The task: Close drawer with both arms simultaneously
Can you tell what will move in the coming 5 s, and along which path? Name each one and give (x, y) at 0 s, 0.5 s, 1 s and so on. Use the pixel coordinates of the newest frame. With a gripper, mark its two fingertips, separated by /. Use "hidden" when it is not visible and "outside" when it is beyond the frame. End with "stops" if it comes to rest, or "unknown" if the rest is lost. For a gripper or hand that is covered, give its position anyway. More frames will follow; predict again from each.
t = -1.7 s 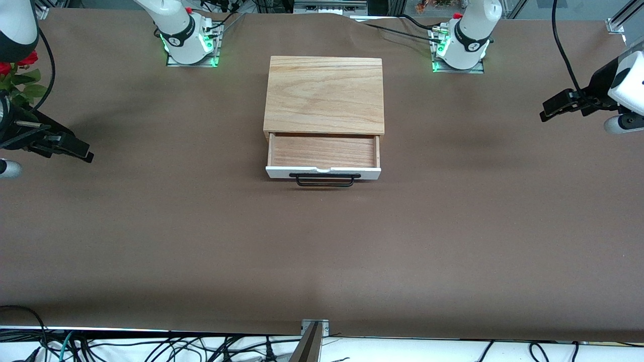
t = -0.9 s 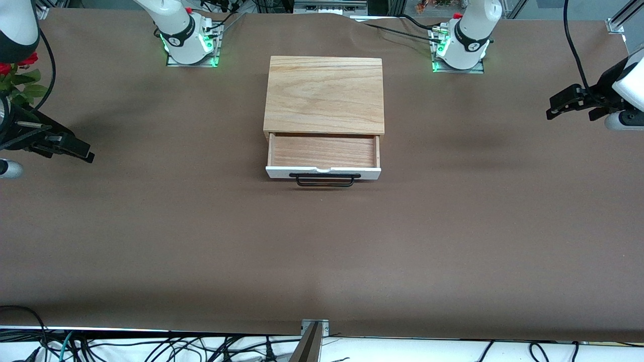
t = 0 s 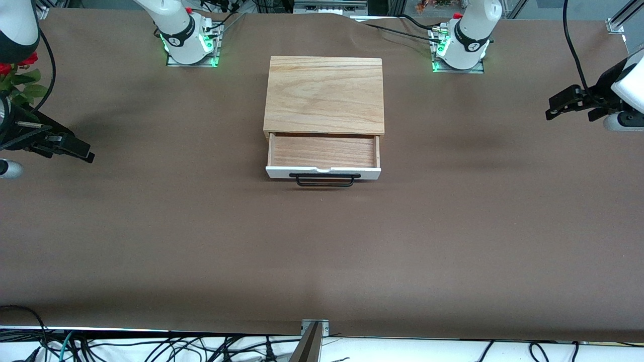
robot's left gripper: (548, 116)/(587, 117) (547, 117)/(586, 117) (547, 117)/(586, 118) (547, 117)/(586, 118) (546, 117)/(585, 118) (512, 133)/(545, 134) (467, 159)/(495, 162) (411, 177)/(438, 181) (370, 180)/(396, 184) (351, 177)/(376, 181) (349, 176)/(374, 180)
robot's right gripper: (54, 155)/(91, 160) (54, 155)/(91, 160) (54, 155)/(91, 160) (54, 155)/(91, 160) (78, 166)/(114, 169) (157, 200)/(190, 198) (219, 214)/(248, 209) (254, 211)/(282, 204) (261, 205)/(288, 199) (259, 190)/(286, 182) (259, 182)/(286, 174)

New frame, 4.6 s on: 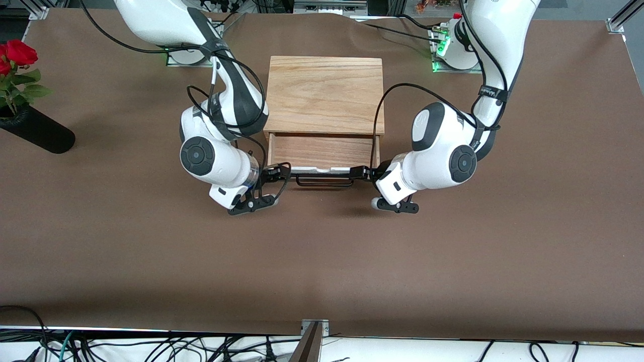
white-fronted wooden drawer: (323, 156) (323, 154) (323, 146) (324, 133) (324, 128) stops
robot's left gripper: (350, 176)/(375, 181) (347, 174)/(373, 179) (347, 166)/(372, 170) (352, 155)/(377, 159) (349, 143)/(375, 146) (349, 138)/(375, 141) (374, 146)/(401, 148) (429, 151)/(463, 154) (490, 123)/(530, 122) (516, 137)/(554, 134) (515, 139)/(553, 137)
robot's right gripper: (258, 186)/(286, 179) (260, 180)/(287, 172) (266, 171)/(293, 163) (271, 155)/(298, 146) (272, 148)/(298, 138) (268, 156)/(294, 146) (232, 183)/(261, 175) (193, 199)/(224, 195) (131, 202)/(165, 203) (47, 184)/(87, 189) (29, 163)/(71, 169)

